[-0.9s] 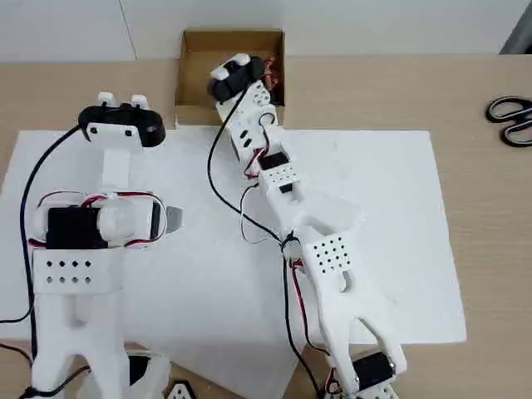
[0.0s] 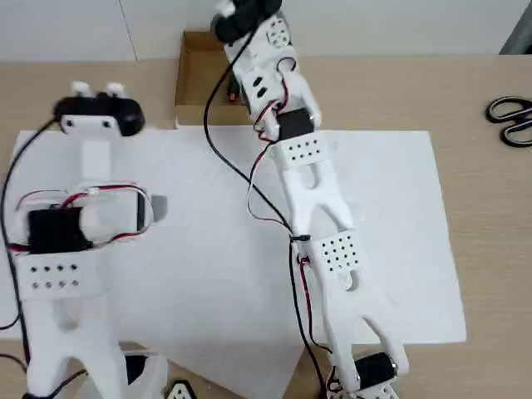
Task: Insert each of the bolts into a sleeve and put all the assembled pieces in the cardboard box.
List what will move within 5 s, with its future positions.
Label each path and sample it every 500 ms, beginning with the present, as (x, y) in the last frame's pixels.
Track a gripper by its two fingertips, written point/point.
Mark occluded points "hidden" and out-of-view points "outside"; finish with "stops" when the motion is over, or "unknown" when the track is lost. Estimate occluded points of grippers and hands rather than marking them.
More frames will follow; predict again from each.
left gripper: (122, 200)/(166, 199) (91, 203)/(146, 202) (67, 226)/(130, 223) (83, 218)/(141, 215) (116, 211)/(163, 209) (130, 231)/(175, 230) (133, 237)/(178, 235) stops
right gripper: (234, 67)/(253, 59) (301, 31)/(330, 26) (384, 60)/(421, 56) (412, 160)/(439, 157) (375, 213)/(396, 212) (376, 237)/(395, 237) (376, 242)/(394, 242) stops

